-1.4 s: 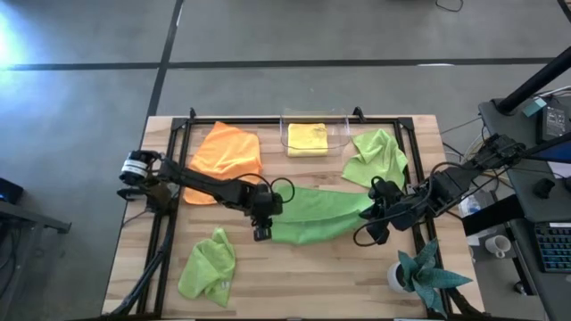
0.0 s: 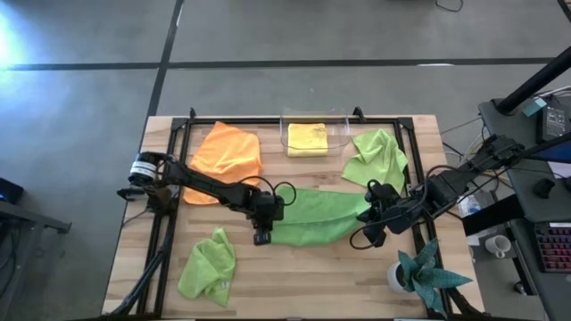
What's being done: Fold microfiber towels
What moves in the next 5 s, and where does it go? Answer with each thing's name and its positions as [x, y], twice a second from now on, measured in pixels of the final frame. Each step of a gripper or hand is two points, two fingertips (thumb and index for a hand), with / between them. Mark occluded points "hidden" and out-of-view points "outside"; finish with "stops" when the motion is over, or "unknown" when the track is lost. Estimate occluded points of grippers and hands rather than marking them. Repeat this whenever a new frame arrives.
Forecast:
darker green microfiber towel: [319, 215] [323, 217] [326, 219] [329, 221] [330, 221] [330, 221] [331, 220] [331, 219] [331, 219] [329, 219] [325, 214]
robot's left gripper: [272, 226]/[272, 229] [273, 229]/[273, 229] [272, 221]/[272, 221] [280, 204]/[280, 204] [283, 193]/[283, 193] [286, 192]/[286, 192] [284, 191]/[284, 191] [284, 187]/[286, 191] [293, 200]/[295, 206] [290, 216]/[292, 222] [280, 201]/[282, 207]
robot's right gripper: [358, 218]/[358, 218] [362, 228]/[362, 228] [374, 250]/[374, 250] [375, 254]/[375, 254] [378, 238]/[378, 238] [384, 228]/[384, 228] [383, 224]/[383, 224] [381, 222]/[384, 220] [380, 222]/[385, 220] [378, 221]/[382, 219] [377, 222]/[380, 220]

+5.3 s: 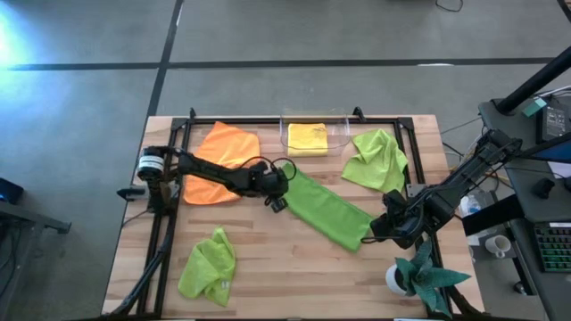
darker green microfiber towel: [320, 207] [320, 207] [319, 207] [317, 206] [312, 208] [305, 210] [299, 212] [295, 213] [289, 217] [279, 227] [276, 231]
robot's left gripper: [278, 183]/[281, 189] [311, 201]/[313, 207] [323, 216]/[325, 222] [318, 220]/[319, 226] [298, 224]/[297, 230] [271, 223]/[269, 230] [316, 223]/[317, 229] [305, 238]/[306, 245] [288, 244]/[287, 250] [267, 256]/[263, 263] [261, 252]/[259, 259]
robot's right gripper: [377, 222]/[380, 220] [377, 222]/[380, 221] [372, 221]/[375, 220] [367, 223]/[369, 221] [361, 226]/[363, 225] [354, 231]/[357, 229] [354, 229]/[356, 227] [354, 229]/[357, 227] [352, 231]/[354, 229] [339, 239]/[341, 238] [327, 245]/[327, 243]

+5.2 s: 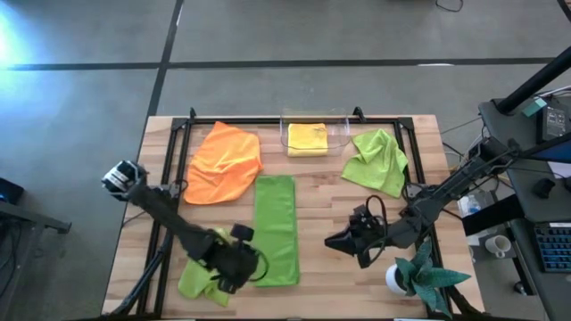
robot's left gripper: [251, 259]/[248, 266] [240, 261]/[238, 269] [241, 266]/[239, 273] [248, 271]/[246, 279] [257, 278]/[255, 285] [261, 279]/[259, 286] [263, 278]/[262, 282] [262, 277]/[262, 277] [256, 277]/[256, 277] [253, 260]/[253, 260] [259, 230]/[259, 230]
robot's right gripper: [325, 244]/[325, 241] [313, 254]/[313, 249] [298, 272]/[300, 263] [292, 289]/[292, 279] [288, 291]/[287, 281] [289, 289]/[289, 280] [290, 280]/[290, 274] [288, 278]/[288, 278] [282, 282]/[282, 282] [282, 269]/[282, 269] [287, 240]/[287, 239]

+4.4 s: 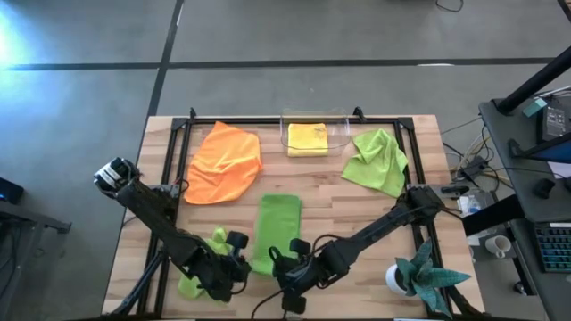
darker green microfiber towel: [277, 235] [277, 230] [277, 226] [277, 222] stops
robot's left gripper: [252, 268]/[252, 268] [258, 235]/[258, 235] [260, 217]/[260, 217] [262, 206]/[262, 206] [263, 201]/[263, 201] [264, 198]/[263, 202] [263, 197]/[263, 202] [260, 208]/[260, 213] [254, 224]/[254, 229] [253, 226]/[251, 237] [258, 235]/[254, 249]
robot's right gripper: [282, 277]/[282, 277] [285, 244]/[285, 244] [290, 221]/[290, 221] [294, 210]/[294, 210] [294, 207]/[294, 207] [295, 206]/[295, 206] [291, 201]/[293, 198] [304, 201]/[306, 195] [324, 221]/[327, 213] [312, 242]/[314, 231] [300, 251]/[301, 240]

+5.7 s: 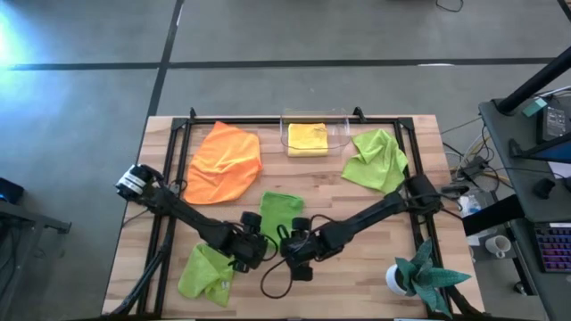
darker green microfiber towel: [278, 221] [279, 220] [280, 226] [280, 232] [280, 238] [282, 224] [291, 185] [298, 154] [305, 133] [309, 116] [309, 103]
robot's left gripper: [260, 235]/[257, 248] [262, 235]/[259, 246] [266, 238]/[266, 239] [270, 243]/[270, 243] [272, 241]/[272, 241] [277, 219]/[277, 220] [285, 177]/[285, 177] [289, 142]/[289, 142] [302, 126]/[302, 126] [306, 108]/[306, 108] [303, 98]/[303, 98]
robot's right gripper: [289, 256]/[289, 244] [290, 252]/[291, 241] [290, 246]/[291, 239] [292, 249]/[292, 249] [293, 244]/[293, 244] [297, 223]/[297, 223] [303, 183]/[303, 183] [309, 149]/[309, 149] [315, 124]/[315, 124] [322, 105]/[322, 105] [320, 93]/[320, 92]

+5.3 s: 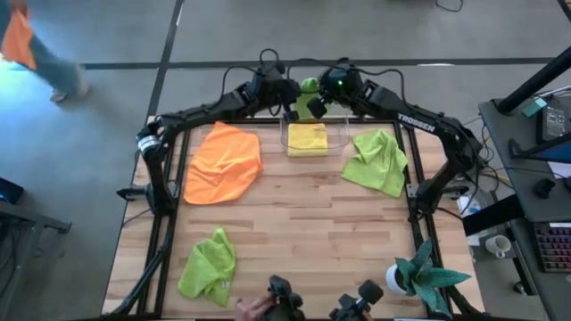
darker green microfiber towel: [308, 97] [308, 94] [309, 101] [309, 111] [310, 117] [310, 122] [310, 125] [313, 132] stops
human hand on the left: [275, 300]/[271, 293] [274, 288]/[270, 281] [275, 293]/[270, 286] [277, 313]/[272, 306] outside outside outside outside outside outside outside
human hand on the right: [358, 317]/[364, 310] [355, 305]/[362, 298] outside outside outside outside outside outside outside outside outside
robot's left gripper: [301, 88]/[301, 88] [299, 82]/[299, 82] [297, 96]/[297, 96] [299, 116]/[299, 116] [297, 128]/[297, 128] [298, 132]/[298, 132] [297, 137]/[297, 138] [294, 139]/[294, 142] [296, 134]/[296, 138] [280, 124]/[281, 127] [259, 136]/[260, 139]
robot's right gripper: [318, 85]/[319, 85] [319, 77]/[319, 77] [321, 98]/[321, 98] [325, 120]/[325, 120] [325, 130]/[325, 130] [327, 136]/[327, 136] [327, 137]/[327, 136] [329, 138]/[329, 137] [325, 141]/[328, 137] [324, 133]/[329, 128] [330, 152]/[334, 148]

